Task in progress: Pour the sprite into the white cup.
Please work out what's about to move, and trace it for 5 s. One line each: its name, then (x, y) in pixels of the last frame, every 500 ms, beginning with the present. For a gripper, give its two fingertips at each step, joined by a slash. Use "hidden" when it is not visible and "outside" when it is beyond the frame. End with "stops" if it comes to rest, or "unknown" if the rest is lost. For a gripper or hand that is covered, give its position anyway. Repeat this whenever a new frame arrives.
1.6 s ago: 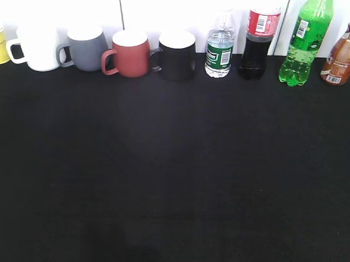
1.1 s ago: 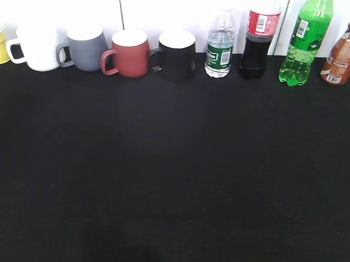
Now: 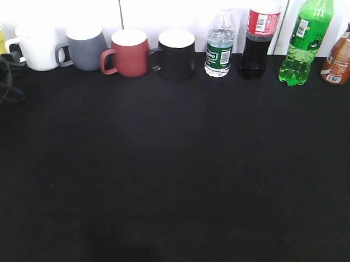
white mug: (37, 48) (37, 48) (43, 49) (69, 52) (96, 56) (117, 65) (132, 74) (132, 74) (135, 80) (141, 97) (147, 114)
green Sprite bottle: (307, 38) (307, 38) (307, 38) (307, 38) (307, 38) (307, 38) (307, 38) (307, 38) (308, 36) (283, 39) (224, 52)
robot's left gripper: outside/(14, 57) (3, 48)/(15, 46) (14, 46)/(17, 45) (2, 23)/(4, 23) (21, 14)/(24, 14) (109, 45)/(112, 46) (109, 45)/(112, 46) (109, 45)/(112, 46) (109, 45)/(112, 46) (122, 70)/(124, 71) (132, 81)/(134, 82)
robot's right gripper: outside outside outside outside outside outside (306, 59)/(335, 58) (284, 52)/(312, 51) (292, 40)/(311, 40) (219, 66)/(235, 46) (232, 60)/(239, 34)

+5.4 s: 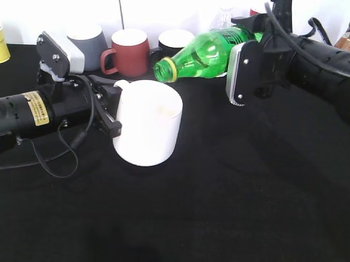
white mug: (147, 122) (148, 124) (139, 112) (129, 97) (119, 83) (23, 57) (21, 52) (33, 50) (37, 49) stops
green Sprite bottle: (221, 51) (222, 53) (231, 43) (241, 32) (251, 21) (252, 19) (256, 19) (257, 20) (270, 20) (321, 24) (321, 34)
robot's left gripper: (133, 88)/(135, 90) (135, 89)/(137, 91) (135, 91)/(137, 92) (135, 89)/(137, 91) (114, 66)/(116, 67) outside outside (14, 44)/(16, 43) (2, 48)/(15, 45) (38, 45)/(54, 45) (122, 72)/(136, 78)
robot's right gripper: (234, 48)/(237, 22) (235, 46)/(236, 21) (235, 45)/(236, 19) (234, 45)/(236, 19) (224, 24)/(246, 16) (225, 20)/(246, 14) (229, 18)/(251, 13) (229, 21)/(251, 17) (233, 17)/(255, 14) (277, 20)/(300, 17) (296, 46)/(315, 47)

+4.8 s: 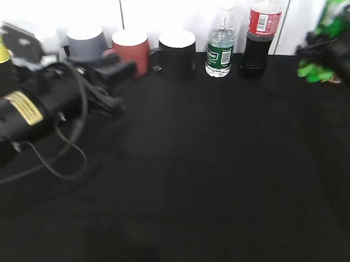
green Sprite bottle: (330, 34) (307, 35) (303, 37) stops
robot's left gripper: (116, 62)/(131, 67) (122, 73)/(136, 78) (122, 73)/(136, 78) (121, 74)/(135, 79) (7, 117)/(29, 125) outside stops
robot's right gripper: (313, 37)/(334, 38) (288, 45)/(307, 46) (280, 51)/(309, 51) (304, 49)/(336, 50) outside outside stops

